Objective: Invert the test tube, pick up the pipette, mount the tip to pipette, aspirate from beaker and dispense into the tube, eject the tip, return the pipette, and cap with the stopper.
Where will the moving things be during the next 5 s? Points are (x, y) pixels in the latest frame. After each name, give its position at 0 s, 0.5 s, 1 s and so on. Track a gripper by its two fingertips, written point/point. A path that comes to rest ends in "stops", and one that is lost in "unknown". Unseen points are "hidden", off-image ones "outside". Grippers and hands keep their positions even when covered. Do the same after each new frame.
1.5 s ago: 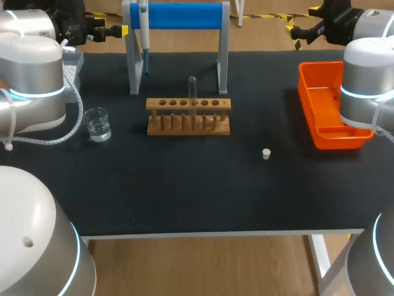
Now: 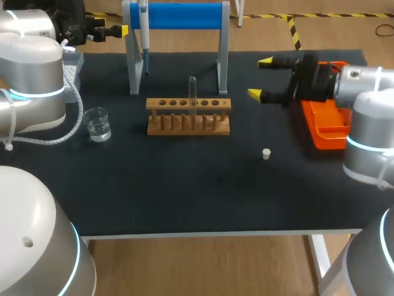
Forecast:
robot's left gripper: (106, 21)/(126, 28) (106, 21)/(126, 28) (106, 21)/(126, 28) (111, 22)/(131, 33) (126, 65)/(144, 85) (131, 88)/(147, 108) stops
robot's right gripper: (247, 89)/(256, 65) (227, 109)/(236, 85) (221, 112)/(229, 89) (222, 112)/(229, 89) (222, 112)/(229, 89) (222, 112)/(229, 89) (222, 112)/(229, 89) (216, 109)/(220, 85) (204, 100)/(205, 78) (195, 100)/(193, 79) (188, 96)/(187, 83)

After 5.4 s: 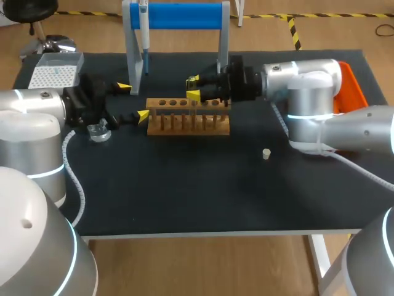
clear glass test tube: (193, 101) (192, 99) (192, 96) (192, 90) (192, 83) (197, 77) (199, 79) (207, 80) (213, 82) (213, 84) (213, 86)
robot's right gripper: (184, 94)/(184, 85) (182, 91)/(182, 87) (182, 88)/(182, 84) (182, 80)/(182, 76) (182, 73)/(182, 68) (186, 63)/(186, 59) (187, 65)/(188, 60) (198, 61)/(199, 60) (200, 58)/(201, 60) (203, 57)/(204, 62) (201, 61)/(201, 67)

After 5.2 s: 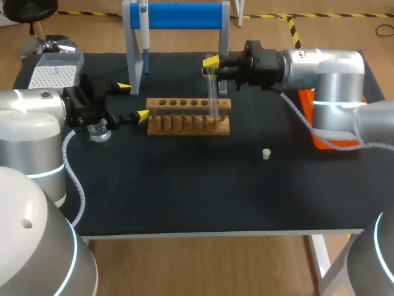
clear glass test tube: (212, 87) (216, 87) (219, 87) stops
robot's left gripper: (132, 90)/(147, 111) (132, 90)/(147, 111) (132, 90)/(147, 111) (132, 90)/(147, 111) (150, 75)/(162, 105) (161, 73)/(169, 108) (181, 78)/(183, 109) (199, 87)/(195, 108) (213, 91)/(209, 114) (228, 93)/(222, 116) (236, 91)/(231, 112)

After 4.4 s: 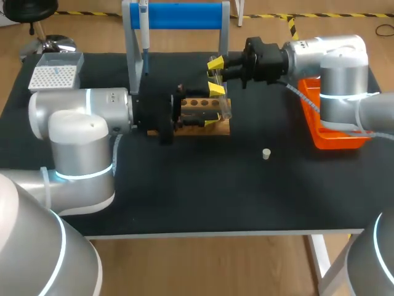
clear glass test tube: (220, 88) (220, 88) (220, 88) (220, 87) (220, 86) (220, 86) (220, 86) (220, 87) (217, 89) (208, 85) (199, 81)
robot's left gripper: (224, 94)/(219, 117) (236, 91)/(230, 113) (234, 94)/(231, 107) (231, 99)/(230, 104) (232, 98)/(230, 104) (232, 98)/(230, 104) (232, 98)/(230, 104) (232, 98)/(230, 104) (226, 100)/(225, 106) (205, 83)/(204, 91) (204, 78)/(204, 86)
robot's right gripper: (206, 67)/(205, 73) (206, 67)/(205, 73) (206, 67)/(205, 73) (206, 67)/(206, 73) (206, 59)/(205, 81) (220, 58)/(218, 79) (250, 77)/(251, 87) (250, 87)/(258, 86) stops

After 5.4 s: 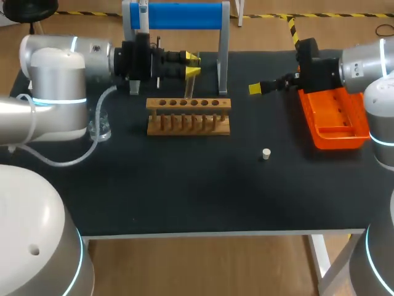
robot's left gripper: (201, 62)/(201, 68) (200, 56)/(201, 62) (201, 57)/(201, 63) (201, 57)/(201, 63) (201, 57)/(201, 63) (201, 57)/(201, 63) (201, 57)/(201, 63) (201, 57)/(201, 63) (201, 57)/(201, 63) (198, 52)/(199, 57) (202, 52)/(203, 57)
robot's right gripper: (248, 90)/(261, 87) (248, 90)/(261, 87) (249, 91)/(261, 85) (240, 104)/(253, 88) (231, 113)/(245, 96) (220, 122)/(234, 103) (212, 124)/(227, 106) stops

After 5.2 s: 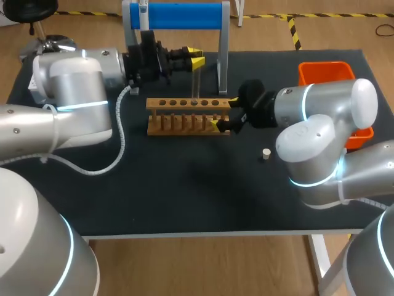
clear glass test tube: (196, 74) (197, 76) (196, 76) (194, 81) (193, 83) (193, 84) (193, 87) (193, 90) (193, 93) (194, 94) (194, 96)
robot's left gripper: (203, 53)/(204, 58) (203, 56)/(205, 61) (202, 59)/(204, 63) (200, 62)/(202, 67) (199, 66)/(201, 70) (199, 68)/(201, 72) (198, 71)/(200, 75) (197, 74)/(199, 78) (198, 78)/(200, 82) (191, 74)/(199, 90) (149, 71)/(160, 87)

